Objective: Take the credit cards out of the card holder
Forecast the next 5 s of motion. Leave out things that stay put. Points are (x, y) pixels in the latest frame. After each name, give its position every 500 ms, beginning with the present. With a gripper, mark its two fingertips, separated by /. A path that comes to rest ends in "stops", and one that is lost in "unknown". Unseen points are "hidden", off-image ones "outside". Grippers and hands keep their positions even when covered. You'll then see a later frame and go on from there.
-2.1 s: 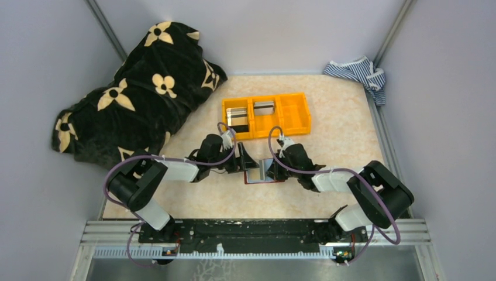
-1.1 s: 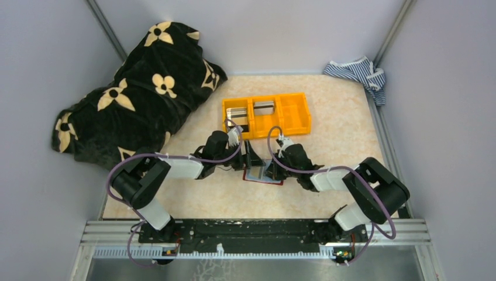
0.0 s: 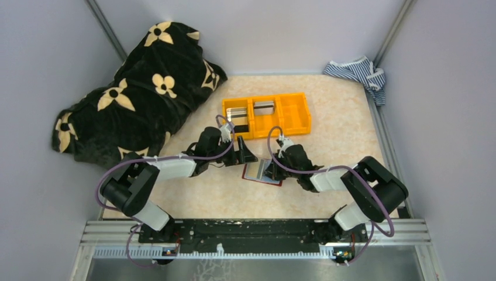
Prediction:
robot's left gripper: (246, 162)/(257, 159) (250, 165)/(261, 163) (250, 165)/(261, 163) (251, 166)/(262, 164) (257, 166)/(267, 165) (262, 170)/(270, 168) (264, 170)/(272, 169) (261, 165)/(269, 164) (245, 158)/(255, 156) (250, 170)/(260, 170) (246, 169)/(257, 169)
robot's right gripper: (263, 173)/(263, 173) (263, 173)/(263, 173) (263, 173)/(263, 173) (263, 173)/(263, 173) (262, 173)/(262, 173) (263, 172)/(263, 172) (277, 166)/(277, 166) (283, 158)/(286, 158) (269, 166)/(271, 166) (266, 168)/(266, 168) (264, 166)/(264, 166)

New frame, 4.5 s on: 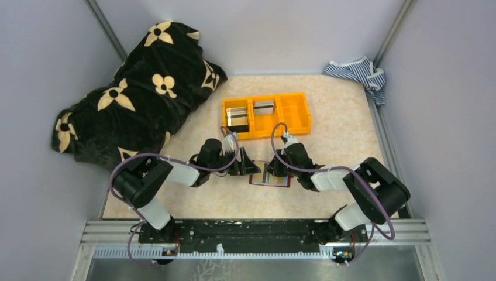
robot's left gripper: (250, 170)/(260, 170) (246, 169)/(257, 168) (253, 162)/(261, 162) (266, 162)/(274, 162) (267, 162)/(276, 164) (268, 165)/(277, 166) (268, 166)/(277, 167) (267, 168)/(276, 168) (261, 169)/(271, 168) (263, 166)/(274, 164) (266, 168)/(271, 166)
robot's right gripper: (265, 168)/(265, 168) (264, 166)/(264, 166) (267, 167)/(268, 167) (280, 163)/(280, 163) (288, 171)/(288, 171) (286, 170)/(286, 170) (283, 169)/(284, 169) stops

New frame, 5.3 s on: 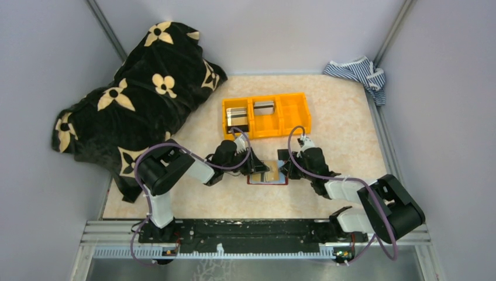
gold credit card: (271, 171) (265, 170) (258, 168) (249, 160) (244, 146) (247, 123) (243, 101) (232, 103) (219, 101) stops
robot's left gripper: (267, 170)/(269, 169) (268, 171)/(268, 171) (256, 171)/(256, 171) (244, 158)/(244, 158) (243, 152)/(243, 152) (246, 118)/(246, 118) (237, 104)/(237, 104) (228, 104)/(228, 104) (216, 103)/(216, 103) stops
robot's right gripper: (280, 169)/(280, 169) (280, 169)/(280, 169) (280, 169)/(280, 169) (279, 169)/(279, 169) (266, 145)/(269, 144) (264, 141)/(267, 140) (272, 128)/(272, 128) (256, 113)/(266, 111) (243, 119)/(254, 115) (249, 121)/(254, 120) (246, 125)/(251, 123)

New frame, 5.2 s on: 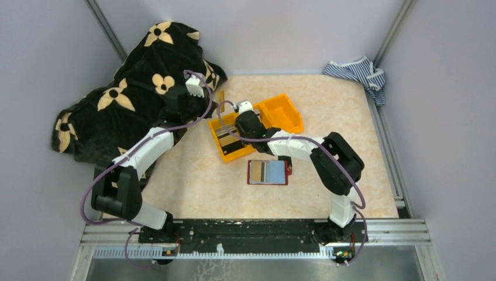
gold credit card: (220, 102) (227, 96) (236, 99) (247, 110) (250, 118) (248, 122) (248, 124) (245, 122) (240, 119) (236, 116) (235, 114)
yellow three-compartment bin: (256, 128) (254, 133) (252, 135) (251, 134) (251, 134) (251, 135) (250, 135) (249, 132) (248, 127) (246, 125) (244, 123)
robot's left gripper: (217, 104)/(217, 104) (223, 105)/(223, 105) (233, 93)/(233, 93) (250, 111)/(250, 111) (247, 120)/(247, 120) (246, 123)/(246, 123) (245, 125)/(245, 125) (243, 123)/(243, 123) (242, 118)/(243, 120) (239, 114)/(240, 116) (233, 106)/(235, 109)
robot's right gripper: (243, 135)/(247, 133) (238, 142)/(248, 137) (278, 133)/(290, 131) (280, 142)/(292, 140) (281, 145)/(292, 143) (280, 146)/(291, 144) (279, 148)/(291, 146) stops

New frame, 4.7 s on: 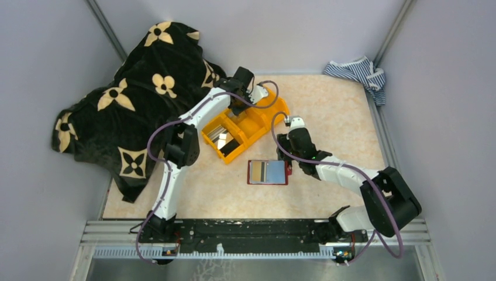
robot's left gripper: (237, 110)/(238, 113) (233, 105)/(234, 107) (235, 86)/(238, 89) (223, 119)/(241, 125) (248, 153)/(261, 163) (251, 169)/(261, 177) (250, 171)/(260, 178) (244, 170)/(255, 177) (244, 169)/(255, 176) (249, 166)/(261, 173) (252, 166)/(263, 173)
robot's right gripper: (278, 150)/(289, 148) (277, 149)/(288, 147) (276, 149)/(287, 147) (271, 123)/(276, 123) (271, 144)/(278, 143) (268, 164)/(275, 162) (262, 171)/(269, 170) (260, 173)/(266, 172) (275, 166)/(279, 167) (274, 170)/(279, 170) (272, 169)/(277, 169)

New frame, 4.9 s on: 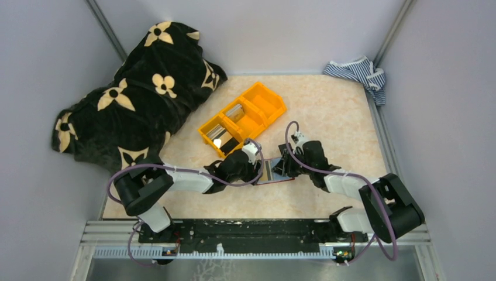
robot's right gripper: (272, 170)/(277, 169) (268, 170)/(274, 170) (262, 171)/(267, 170) (263, 173)/(264, 173) (271, 171)/(272, 171) (276, 171)/(277, 171) stops

